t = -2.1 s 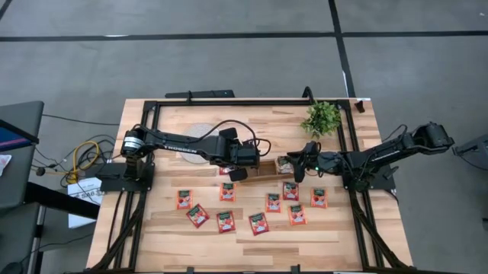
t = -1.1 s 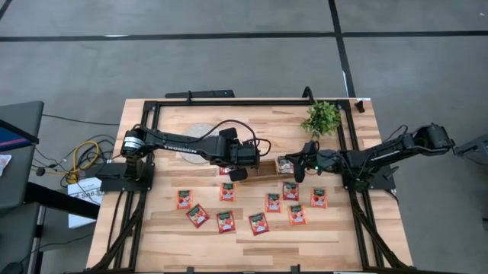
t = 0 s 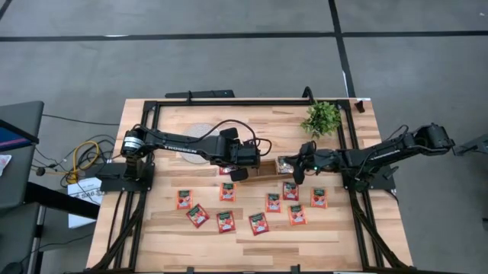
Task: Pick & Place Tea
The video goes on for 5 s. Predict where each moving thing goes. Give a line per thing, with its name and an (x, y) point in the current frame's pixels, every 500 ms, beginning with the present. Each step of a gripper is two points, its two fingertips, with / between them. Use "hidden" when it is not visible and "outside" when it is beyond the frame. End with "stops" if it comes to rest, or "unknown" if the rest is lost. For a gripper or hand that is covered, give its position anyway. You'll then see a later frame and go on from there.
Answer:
robot's left gripper: (239, 148)/(241, 156) (239, 148)/(241, 156) (241, 148)/(243, 156) (242, 148)/(244, 156) (238, 147)/(241, 155) (239, 147)/(241, 155) (240, 147)/(243, 154) (240, 147)/(242, 154) (222, 149)/(225, 156) (204, 152)/(208, 159) (206, 160)/(210, 167)
robot's right gripper: (283, 160)/(283, 160) (282, 162)/(282, 162) (286, 166)/(286, 166) (286, 169)/(286, 169) (285, 172)/(285, 172) (286, 172)/(286, 172) (286, 170)/(286, 170) (286, 169)/(286, 169) (308, 163)/(308, 163) (321, 185)/(322, 184) (321, 192)/(323, 186)

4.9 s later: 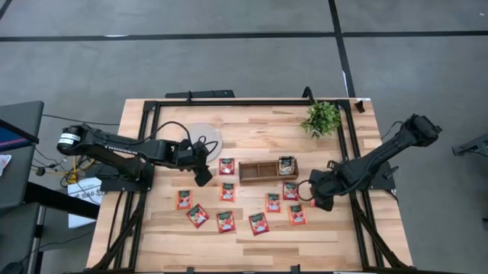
orange tea bag: (319, 198) hidden hidden (319, 198) hidden hidden hidden (306, 180) hidden hidden hidden
robot's left gripper: (206, 160)/(210, 167) (206, 160)/(210, 167) (207, 160)/(210, 167) (208, 160)/(211, 166) (208, 160)/(212, 166) (209, 160)/(213, 166) (219, 169)/(222, 175) (221, 172)/(224, 178) (218, 170)/(221, 176) (211, 166)/(215, 172) (210, 166)/(214, 172)
robot's right gripper: (320, 191)/(322, 185) (322, 193)/(324, 187) (324, 196)/(326, 191) (321, 193)/(324, 189) (323, 195)/(324, 191) (326, 192)/(326, 192) (322, 186)/(322, 186) (307, 168)/(307, 168) (278, 157)/(278, 157) (270, 160)/(270, 160) (269, 160)/(269, 160)

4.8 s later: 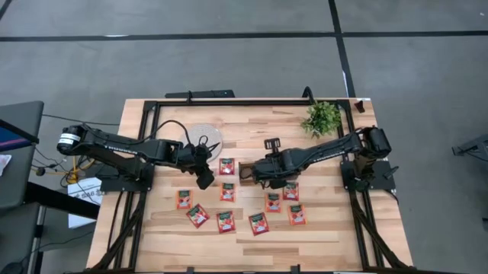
robot's right gripper: (269, 159)/(269, 159) (269, 160)/(269, 160) (269, 159)/(269, 159) (270, 160)/(270, 160) (270, 162)/(270, 158) (290, 170)/(290, 165) (299, 206)/(297, 201) (295, 210)/(293, 205) (295, 209)/(294, 205) (295, 208)/(295, 207) (296, 208)/(296, 208)

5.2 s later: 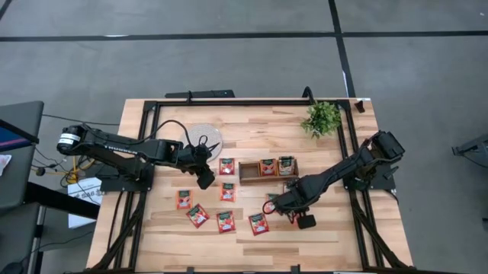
orange tea bag: (297, 214) hidden hidden (268, 163) (267, 165) (267, 166) (268, 167) (268, 167) hidden (268, 167) (268, 167)
robot's right gripper: (296, 208)/(296, 208) (285, 197)/(285, 197) (275, 163)/(275, 163) (271, 156)/(271, 156) (270, 164)/(270, 164) (267, 161)/(267, 161) (266, 162)/(266, 161) (268, 162)/(267, 158) (273, 193)/(272, 188) (270, 203)/(269, 199) (271, 200)/(270, 196)

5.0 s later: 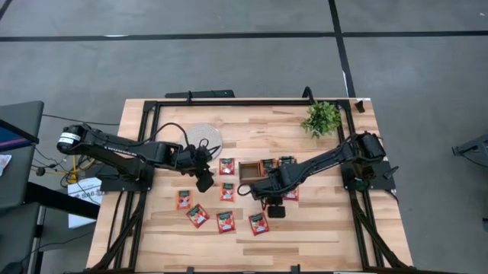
robot's right gripper: (271, 200)/(270, 196) (270, 195)/(271, 191) (271, 199)/(271, 195) (271, 200)/(271, 198) (272, 199)/(272, 199) (276, 194)/(276, 194) (269, 162)/(269, 162) (266, 161)/(266, 161) stops

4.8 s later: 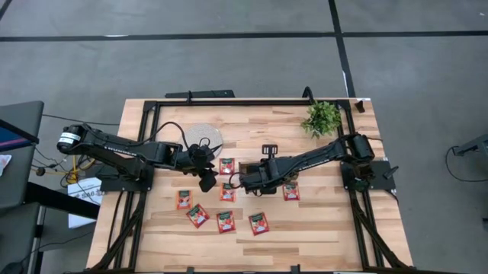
robot's left gripper: (216, 167)/(219, 173) (216, 167)/(219, 173) (216, 167)/(219, 173) (217, 168)/(220, 175) (221, 172)/(224, 178) (229, 182)/(231, 189) (228, 177)/(229, 184) (225, 177)/(227, 184) (225, 177)/(226, 184) (222, 179)/(224, 186) (221, 181)/(221, 183)
robot's right gripper: (265, 164)/(265, 164) (265, 165)/(265, 163) (273, 162)/(273, 156) (284, 155)/(285, 150) (289, 158)/(290, 153) (294, 157)/(294, 153) (300, 157)/(300, 153) stops

